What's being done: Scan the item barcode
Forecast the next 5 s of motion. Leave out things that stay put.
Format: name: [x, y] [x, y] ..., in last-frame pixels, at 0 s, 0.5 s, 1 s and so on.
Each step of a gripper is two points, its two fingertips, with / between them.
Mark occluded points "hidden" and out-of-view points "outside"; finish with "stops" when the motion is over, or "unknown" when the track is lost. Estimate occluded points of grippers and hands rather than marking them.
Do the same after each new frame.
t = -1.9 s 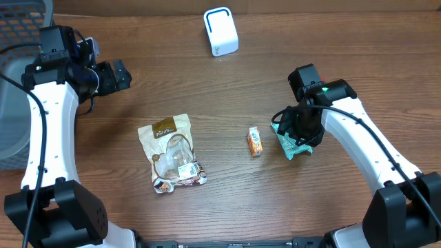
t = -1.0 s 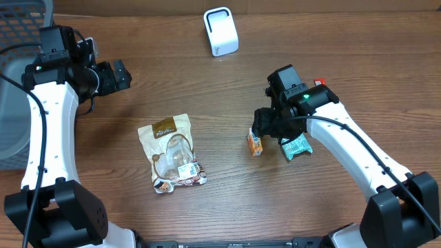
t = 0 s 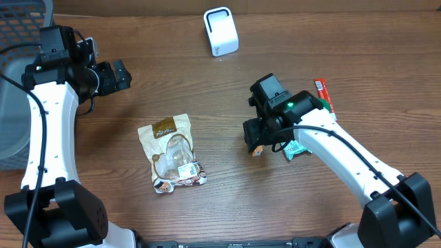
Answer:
small orange tissue pack: [255, 141] hidden hidden hidden [236, 138] stops
robot's right gripper: [247, 141]/[267, 136] [247, 145]/[266, 140] [251, 142]/[260, 140] [245, 134]/[251, 133] [235, 135]/[245, 134] [237, 133]/[249, 133] [234, 140]/[245, 140] [239, 139]/[250, 139] [234, 139]/[244, 139] [236, 140]/[245, 139] [238, 141]/[247, 140]

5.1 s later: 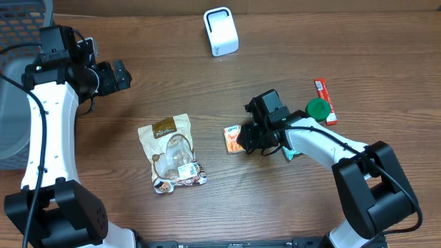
small orange tissue pack: [234, 139] [236, 138] [236, 130] [238, 45] [242, 1] hidden hidden [221, 10] [233, 25] [253, 50] [272, 74]
robot's right gripper: [239, 142]/[248, 141] [243, 140]/[244, 139] [243, 128]/[243, 128] [243, 46]/[243, 46] outside outside [234, 13]/[234, 13] [225, 21]/[225, 21] [227, 21]/[227, 21] [236, 28]/[236, 28] [271, 57]/[271, 57]

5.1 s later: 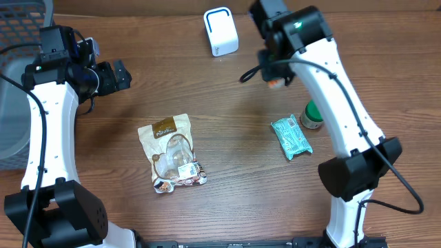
small orange tissue pack: [276, 79] [288, 122] [294, 124] stops
robot's right gripper: [283, 74]/[283, 73] [293, 117]/[294, 117] [284, 119]/[303, 117] [249, 118]/[281, 119] [242, 106]/[272, 107] [237, 92]/[266, 94] [237, 92]/[267, 93] [229, 90]/[257, 93] [193, 103]/[219, 96] [163, 135]/[189, 120] [149, 155]/[176, 139]

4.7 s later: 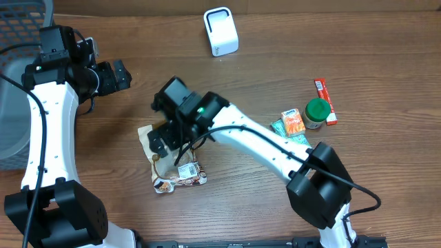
beige snack pouch with clear window: [171, 154] [171, 154] [171, 154] [171, 154] [176, 151] [203, 139] [214, 140] [218, 141] stops
robot's left gripper: [95, 90]/[128, 79] [95, 90]/[128, 79] [95, 90]/[128, 79] [95, 90]/[128, 79] [95, 90]/[128, 79] [95, 90]/[128, 79] [95, 90]/[128, 79] [97, 90]/[129, 78] [139, 126]/[168, 112] [166, 144]/[193, 133] [174, 152]/[200, 141]
robot's right gripper: [153, 150]/[180, 134] [149, 155]/[176, 139] [150, 156]/[178, 140] [173, 145]/[176, 143] [168, 143]/[170, 141] [215, 127]/[215, 127] [219, 136]/[221, 136] [224, 115]/[242, 114] [231, 123]/[252, 120] stops

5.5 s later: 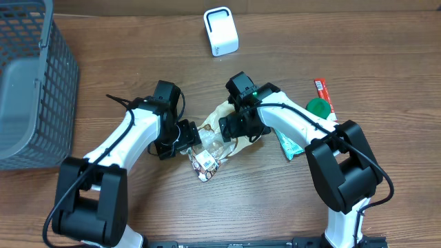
beige snack pouch with clear window: [218, 141] [216, 142] [213, 143] [209, 143] [205, 143] [198, 129] [189, 105] [175, 49] [182, 19] [203, 8] [215, 1]
robot's left gripper: [176, 154]/[198, 144] [178, 156]/[197, 148] [179, 156]/[195, 148] [179, 156]/[195, 149] [179, 156]/[196, 148] [162, 137]/[187, 126] [111, 94]/[141, 79] [90, 94]/[123, 81] stops
robot's right gripper: [224, 138]/[251, 132] [219, 141]/[246, 135] [217, 143]/[241, 141] [217, 143]/[235, 142] [215, 143]/[222, 143] [219, 139]/[223, 139] [214, 108]/[218, 107] [197, 58]/[201, 55] [211, 2]/outside [222, 7]/[226, 4] [236, 7]/[240, 5]

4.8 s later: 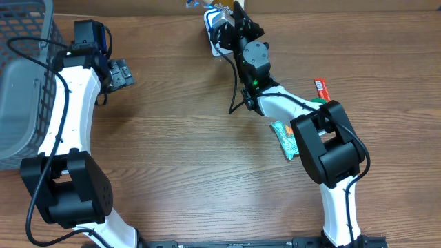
beige snack pouch with clear window: [215, 1] [215, 0] [214, 3] [214, 6] [218, 0] [228, 50] [240, 93] [249, 127] stops
robot's right gripper: [233, 9]/[237, 6] [234, 8]/[238, 6] [233, 15]/[237, 13] [233, 17]/[238, 15] [241, 2]/[246, 1] [255, 67]/[260, 65] [265, 117]/[272, 114] [263, 116]/[295, 108] stops

